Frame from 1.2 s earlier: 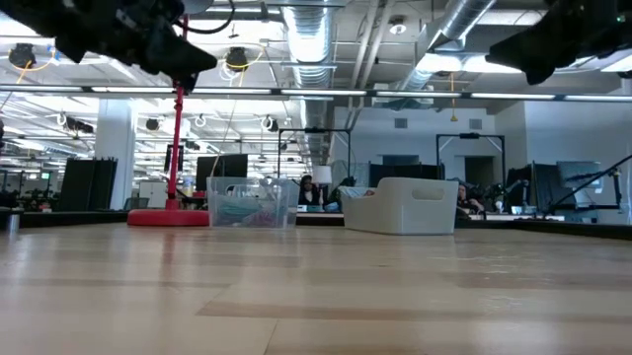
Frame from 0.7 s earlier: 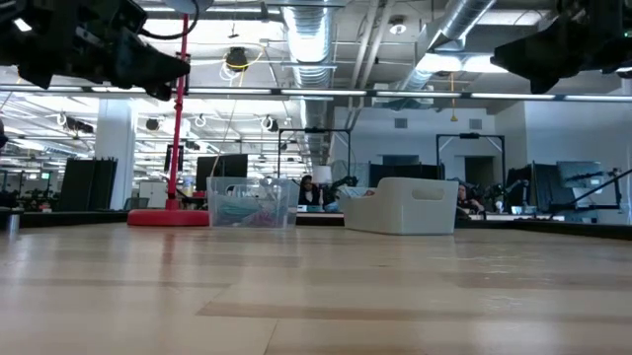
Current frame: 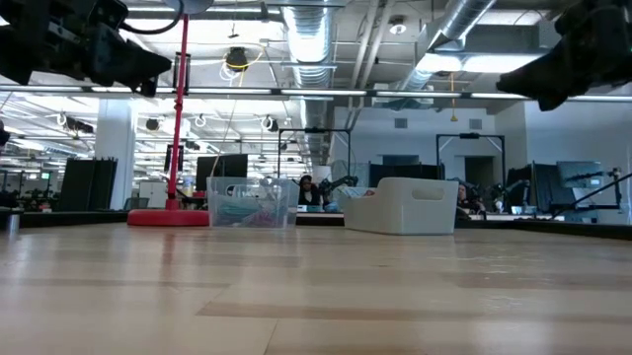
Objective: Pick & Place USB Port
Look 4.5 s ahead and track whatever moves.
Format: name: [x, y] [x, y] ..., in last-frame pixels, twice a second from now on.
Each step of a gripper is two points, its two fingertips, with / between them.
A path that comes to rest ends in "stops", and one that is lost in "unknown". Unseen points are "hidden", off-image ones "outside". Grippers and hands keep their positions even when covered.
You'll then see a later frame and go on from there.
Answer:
robot's left gripper: [170, 66]/[168, 65] [159, 95]/[157, 94] [154, 96]/[151, 95] [159, 100]/[157, 99] stops
robot's right gripper: [501, 80]/[498, 86] [491, 98]/[487, 103] [511, 97]/[501, 104] stops

